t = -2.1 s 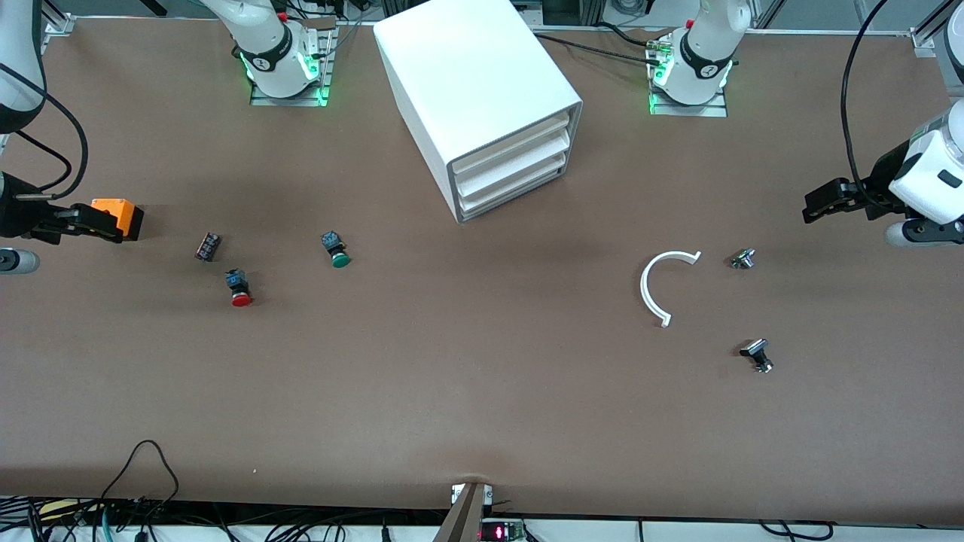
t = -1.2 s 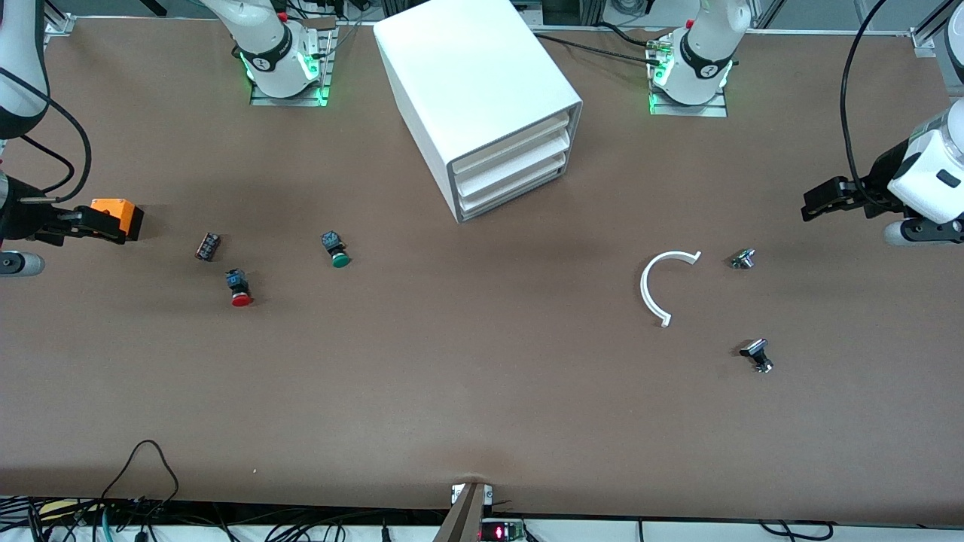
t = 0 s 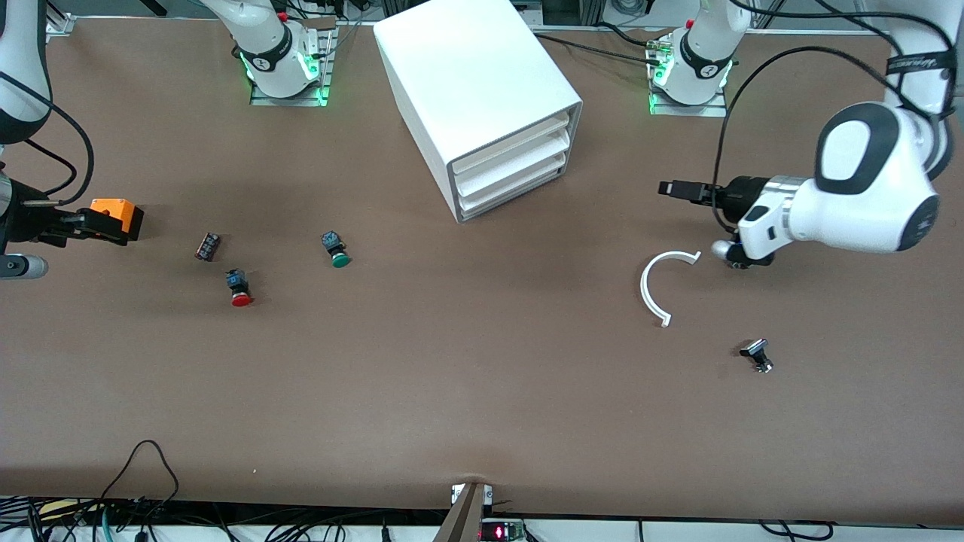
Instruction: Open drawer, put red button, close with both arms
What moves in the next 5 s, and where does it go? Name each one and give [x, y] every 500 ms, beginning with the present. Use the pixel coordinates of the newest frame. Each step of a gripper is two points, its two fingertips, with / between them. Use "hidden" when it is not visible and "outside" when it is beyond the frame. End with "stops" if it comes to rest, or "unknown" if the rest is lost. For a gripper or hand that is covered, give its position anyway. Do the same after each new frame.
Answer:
white drawer: [490, 122] [490, 122] [490, 122] [490, 122] [490, 122] [490, 122] [490, 122] [495, 130] [509, 153] [528, 183] [535, 195]
robot's left gripper: [660, 188]/[691, 195] [607, 186]/[631, 198] [576, 177]/[592, 193] [563, 172]/[573, 191] [543, 163]/[553, 180] [533, 156]/[539, 166] [531, 156]/[534, 160] [535, 160]/[537, 164] [553, 188]/[555, 192] [567, 217]/[569, 221] [580, 230]/[582, 234]

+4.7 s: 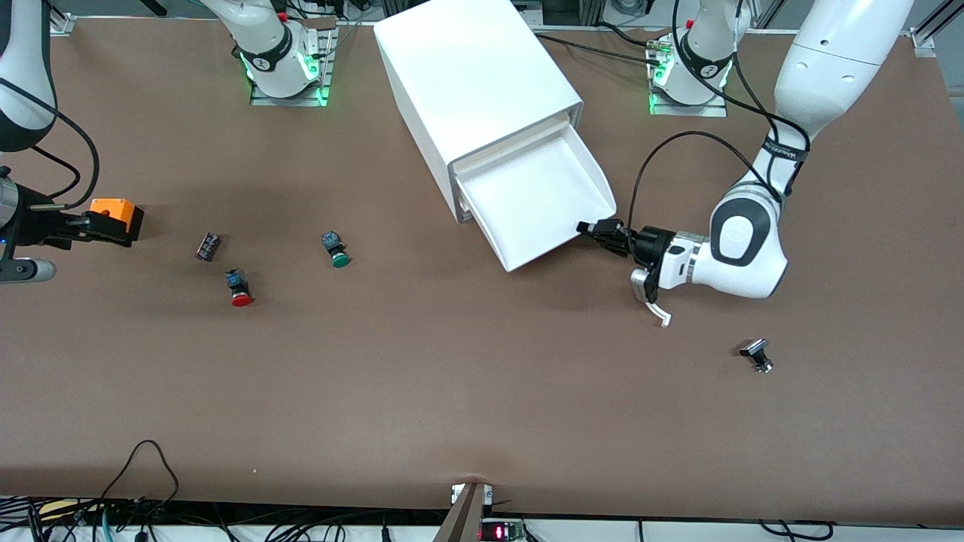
red push button: [238, 288] [238, 288] [238, 288] [238, 288] [238, 288] [238, 288] [240, 290] [212, 302] [190, 310] [243, 285] [362, 252]
robot's left gripper: [577, 227]/[578, 231] [582, 235]/[586, 242] [630, 248]/[643, 269] [737, 224]/[772, 243] [809, 193]/[863, 207] [834, 186]/[894, 196] [833, 188]/[893, 198] [850, 197]/[910, 204] stops
robot's right gripper: [72, 244]/[127, 241] [102, 265]/[153, 254] [151, 280]/[196, 268] [190, 277]/[230, 264] [202, 278]/[240, 265] [220, 282]/[255, 268] [231, 283]/[244, 275] [208, 293]/[221, 284] [168, 303]/[184, 292] [228, 268]/[246, 259] [342, 228]/[362, 221]

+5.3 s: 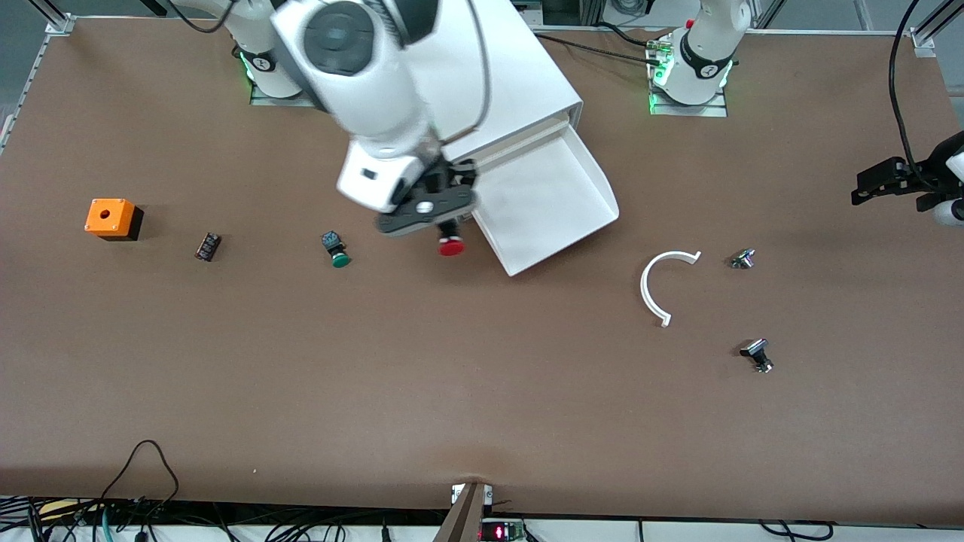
red push button: [449, 233] [535, 230] [547, 228] stops
robot's left gripper: [855, 199]/[916, 205] [855, 200]/[915, 206] [854, 201]/[915, 207] [854, 201]/[914, 207] [851, 204]/[910, 210] [813, 220]/[868, 219] [716, 262]/[763, 249] [650, 276]/[690, 254] [607, 271]/[641, 245] [580, 276]/[611, 250] [569, 280]/[600, 255]
robot's right gripper: [435, 216]/[454, 210] [523, 218]/[540, 212] [534, 214]/[549, 209] [534, 215]/[549, 210] [504, 223]/[545, 211] [412, 267]/[459, 249] [317, 287]/[364, 261] [200, 258]/[251, 232] [128, 223]/[182, 205] [63, 206]/[121, 195] [47, 199]/[106, 190]

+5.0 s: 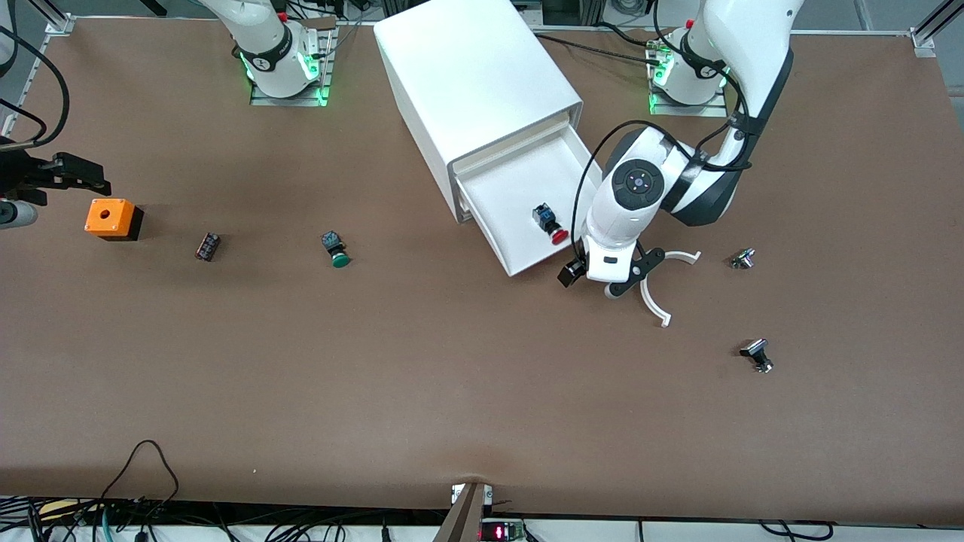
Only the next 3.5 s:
red push button: [550, 224] [547, 221] [522, 183] [503, 149] stops
white drawer: [536, 197] [533, 193] [509, 154] [490, 122] stops
robot's left gripper: [569, 280]/[600, 255] [551, 266]/[583, 241] [522, 225]/[555, 203] [500, 187]/[535, 167] [514, 197]/[549, 177] [613, 244]/[656, 228] [723, 230]/[775, 218] [769, 214]/[826, 207]
robot's right gripper: [48, 199]/[107, 190] [55, 201]/[113, 192] [56, 200]/[114, 195] [49, 195]/[107, 198] [39, 191]/[95, 201] [7, 185]/[63, 199] stops

